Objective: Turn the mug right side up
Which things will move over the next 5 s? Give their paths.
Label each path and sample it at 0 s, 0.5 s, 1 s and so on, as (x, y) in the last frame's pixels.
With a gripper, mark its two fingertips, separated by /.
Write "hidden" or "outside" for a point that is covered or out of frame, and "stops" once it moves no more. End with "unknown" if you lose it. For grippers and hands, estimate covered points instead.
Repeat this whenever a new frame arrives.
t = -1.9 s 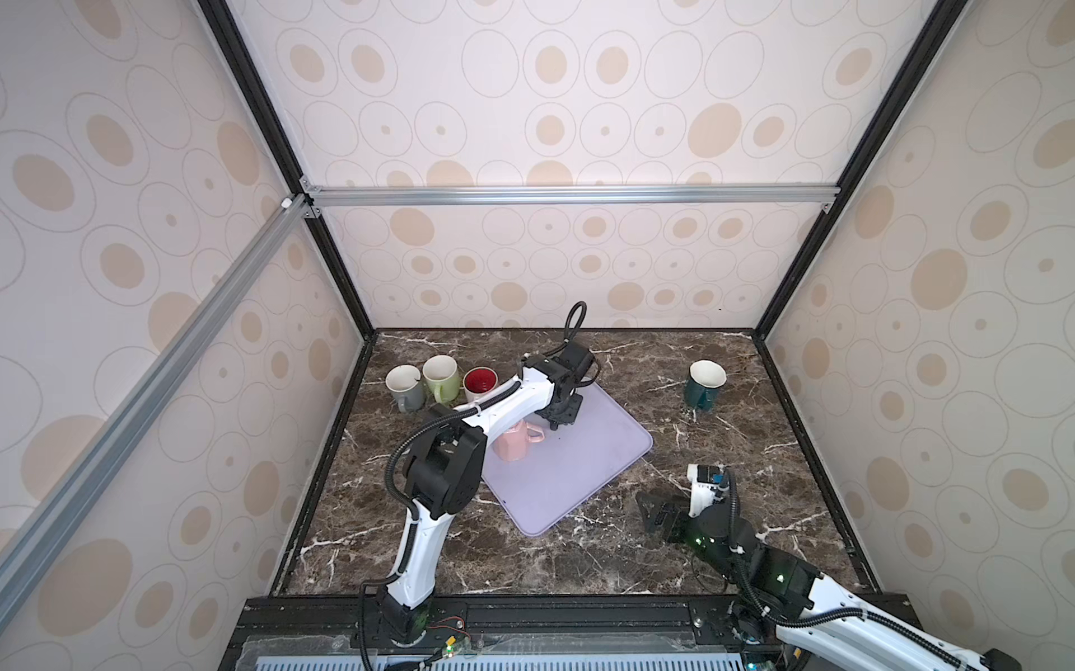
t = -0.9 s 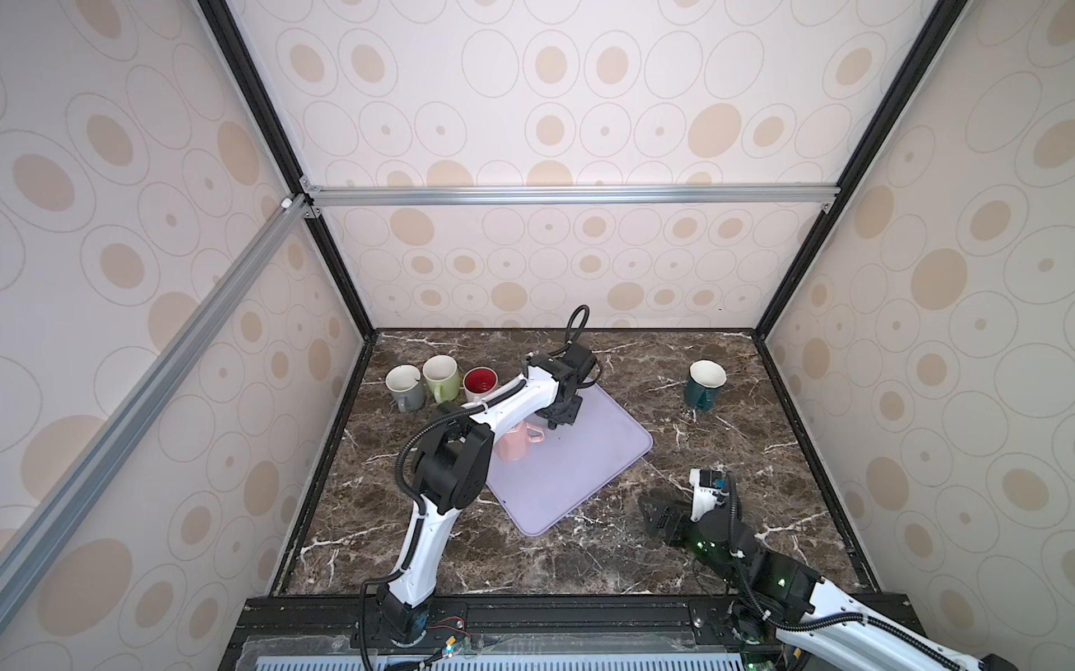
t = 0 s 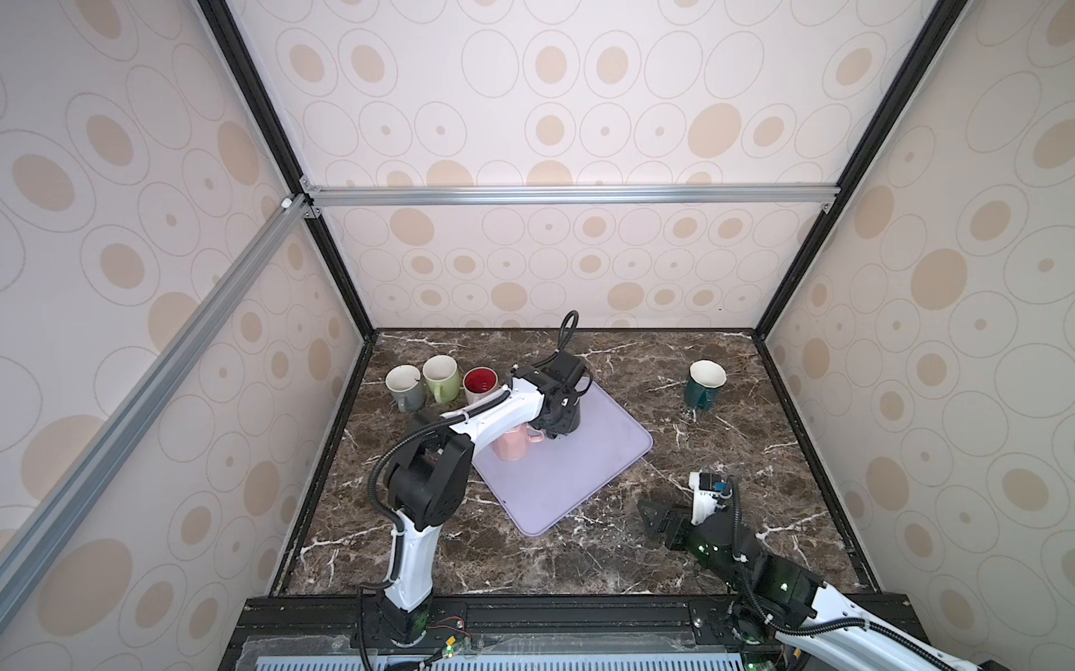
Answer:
black mug: (564, 411) (562, 394) (561, 377) (572, 369) (582, 369) (589, 367) (595, 365) (592, 362) (592, 362) (596, 365) (608, 371)
robot's left gripper: (551, 421)/(558, 424) (548, 410)/(555, 412) (545, 393)/(553, 394) (559, 385)/(565, 386) (569, 394)/(575, 394) (577, 391)/(581, 391) (583, 391)/(586, 392) (582, 388)/(586, 389) (582, 388)/(585, 389) (575, 387)/(593, 389) (568, 386)/(589, 388)
robot's right gripper: (639, 502)/(669, 506) (630, 491)/(664, 491) (608, 454)/(641, 457) (604, 436)/(626, 439) (598, 421)/(613, 423) (595, 404)/(605, 407) (592, 396)/(596, 397) (590, 393)/(591, 394) (590, 393)/(591, 394) (594, 394)/(596, 395) (606, 398)/(609, 399)

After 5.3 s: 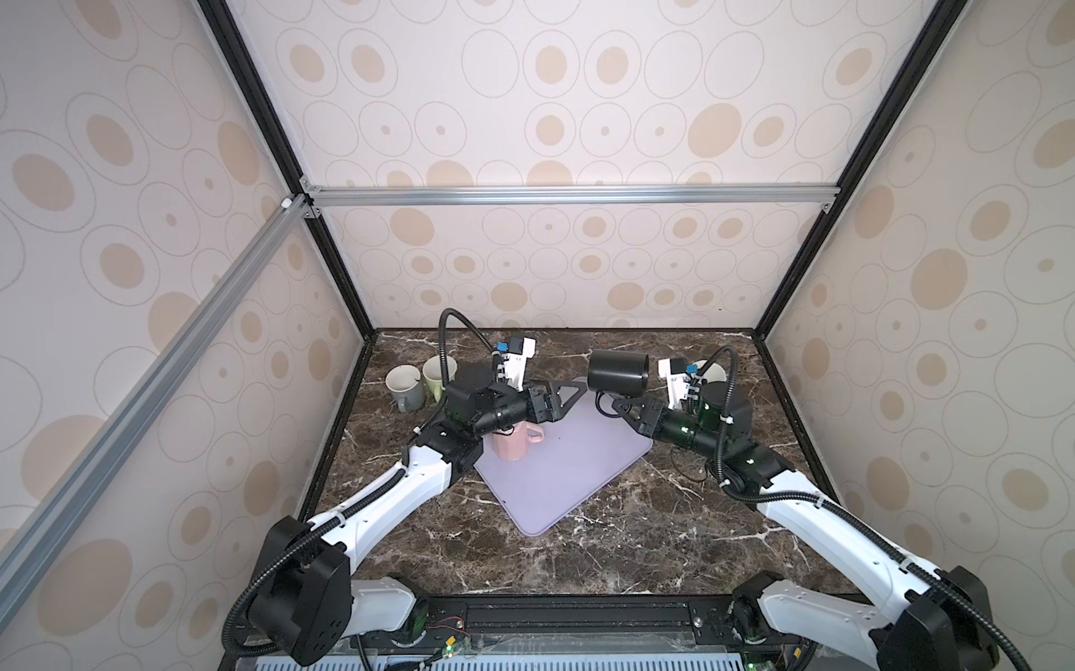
black mug: (618, 374) (643, 386) (694, 374) (732, 385) (751, 384) (755, 385) (752, 389) (748, 391) stops
robot's left gripper: (560, 385)/(585, 387) (540, 386)/(570, 390) (529, 393)/(562, 396) (527, 394)/(560, 397) (523, 395)/(557, 398) (515, 396)/(551, 398) stops
robot's right gripper: (616, 404)/(619, 405) (641, 414)/(645, 415) (693, 402)/(700, 404) (732, 411)/(739, 412) (762, 405)/(769, 407) (755, 400)/(762, 402) (757, 404)/(763, 406) (749, 406)/(755, 408) (746, 405)/(752, 407) (740, 403)/(751, 407) (737, 385)/(765, 397)

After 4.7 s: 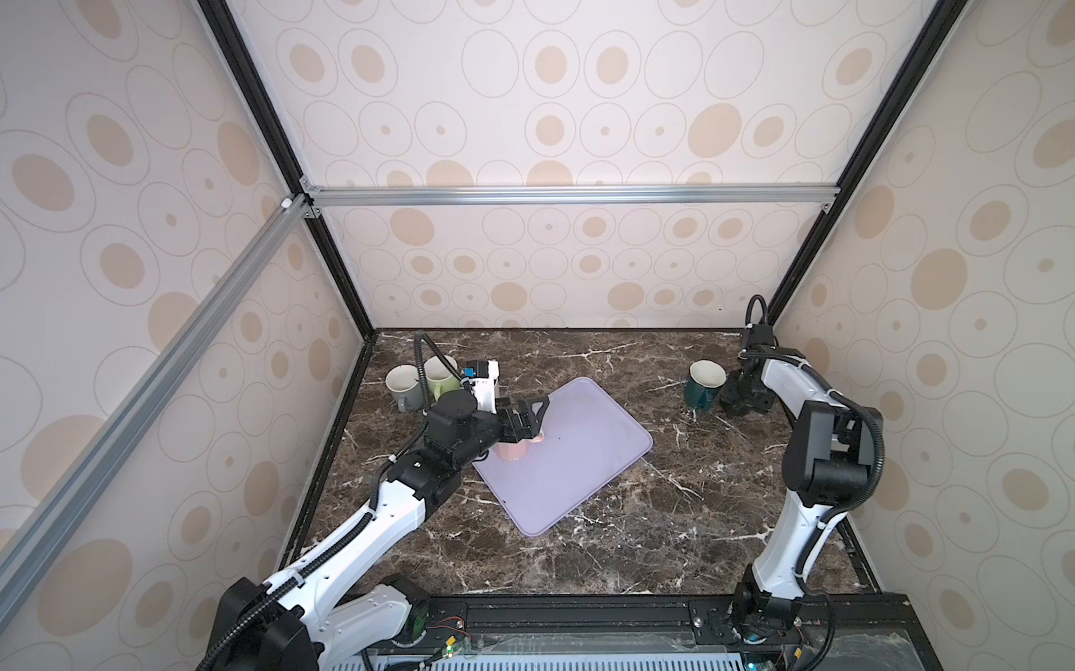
pink mug: (512, 440) (512, 440) (512, 440) (515, 438) (529, 434) (551, 431) (565, 429) stops
robot's left gripper: (509, 400)/(546, 400) (510, 402)/(547, 401) (504, 417)/(543, 413) (497, 430)/(538, 425) (508, 416)/(548, 413) (544, 407)/(583, 406) (534, 401)/(575, 401) (536, 428)/(578, 433) (546, 438)/(582, 445) (557, 434)/(586, 440) (545, 428)/(572, 435)
robot's right gripper: (734, 397)/(756, 405) (746, 375)/(775, 389) (698, 419)/(732, 430) (656, 449)/(689, 455) (663, 461)/(695, 467) (677, 467)/(711, 476) (666, 475)/(704, 484) (667, 480)/(705, 490) (669, 482)/(708, 494) stops

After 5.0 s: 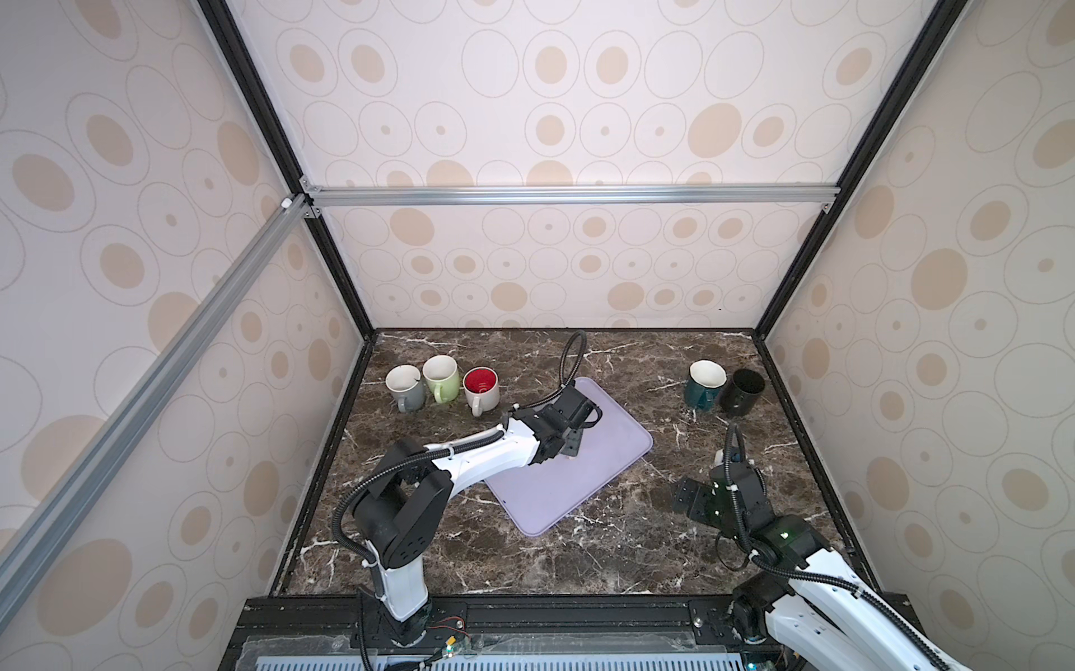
robot's right gripper: (673, 486)/(712, 500) (670, 488)/(709, 502) (669, 486)/(708, 500) (669, 487)/(708, 501) (667, 487)/(706, 502) (666, 488)/(705, 502) (665, 489)/(704, 503) (665, 488)/(704, 502) (662, 488)/(700, 502) (653, 489)/(690, 502) (638, 478)/(669, 490)

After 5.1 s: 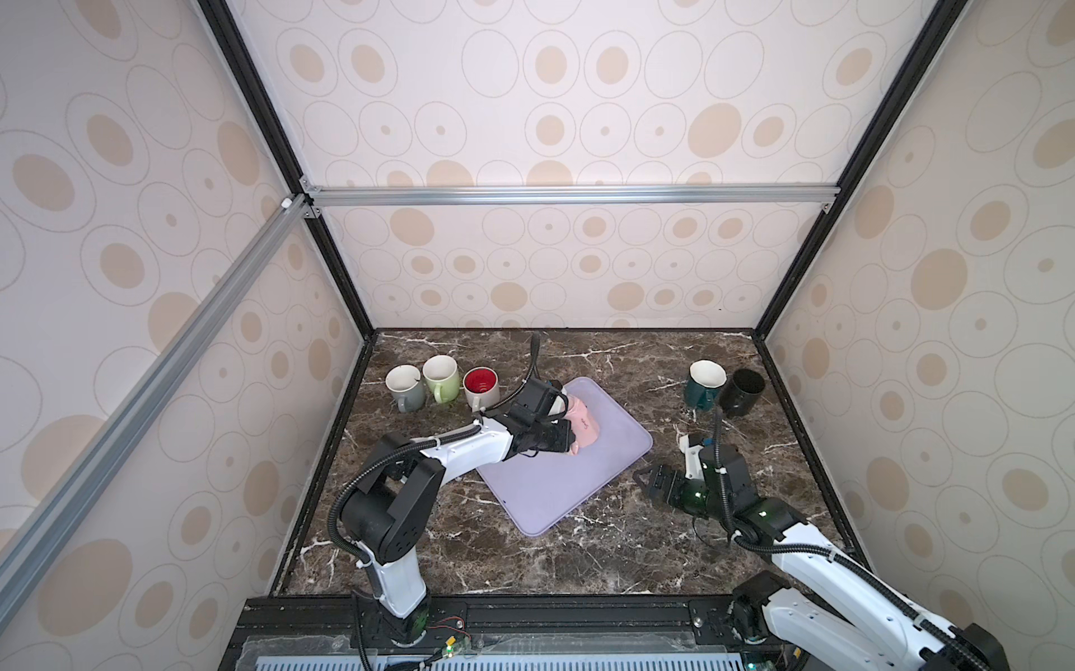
pink mug: (578, 421) (593, 413) (603, 398) (594, 397) (590, 385) (576, 354) (567, 347) (558, 340) (556, 334) (560, 342) (575, 357)
robot's left gripper: (568, 438)/(574, 438) (585, 430)/(590, 430) (599, 414)/(603, 413) (602, 412)/(603, 411) (600, 397)/(602, 397) (587, 361)/(588, 360) (578, 349)/(578, 348) (566, 348)/(565, 346) (560, 342)/(559, 340) (559, 338)/(554, 332) (570, 367)/(563, 344)
robot's right gripper: (634, 474)/(663, 487) (627, 463)/(647, 475) (626, 449)/(636, 456) (625, 440)/(631, 446) (621, 435)/(628, 442) (605, 406)/(610, 410) (587, 380)/(588, 383) (576, 361)/(574, 363) (567, 354)/(565, 356) (572, 347)/(572, 347) (578, 361)/(578, 362)

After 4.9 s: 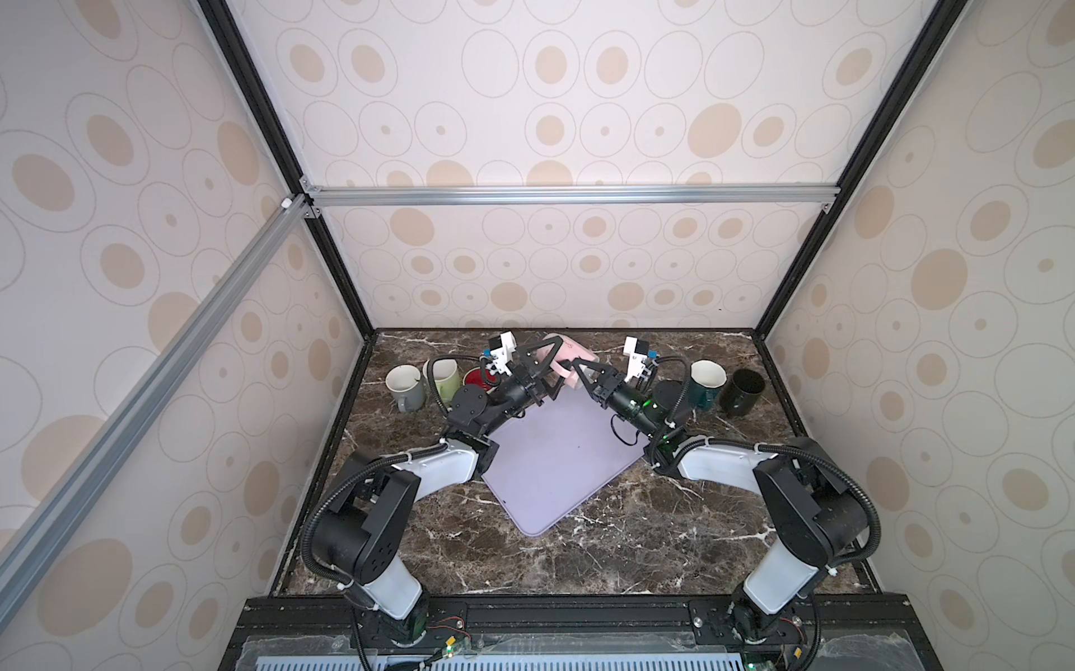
pink mug: (571, 357) (600, 356) (632, 370) (659, 393) (658, 390) stops
robot's left gripper: (571, 364)/(563, 341) (549, 379)/(559, 359) (517, 372)/(540, 359) (511, 387)/(537, 375) (497, 392)/(527, 382) (452, 398)/(492, 387) (447, 405)/(489, 393) (437, 407)/(482, 394) (394, 412)/(441, 398) (383, 430)/(428, 418) (392, 421)/(436, 412)
robot's right gripper: (575, 362)/(576, 363) (600, 354)/(601, 354) (639, 382)/(640, 383) (644, 400)/(646, 400) (637, 382)/(639, 382) (643, 380)/(645, 380) (647, 383)/(648, 383) (631, 379)/(669, 376) (651, 375)/(694, 371) (682, 417)/(728, 419) (698, 414)/(742, 421)

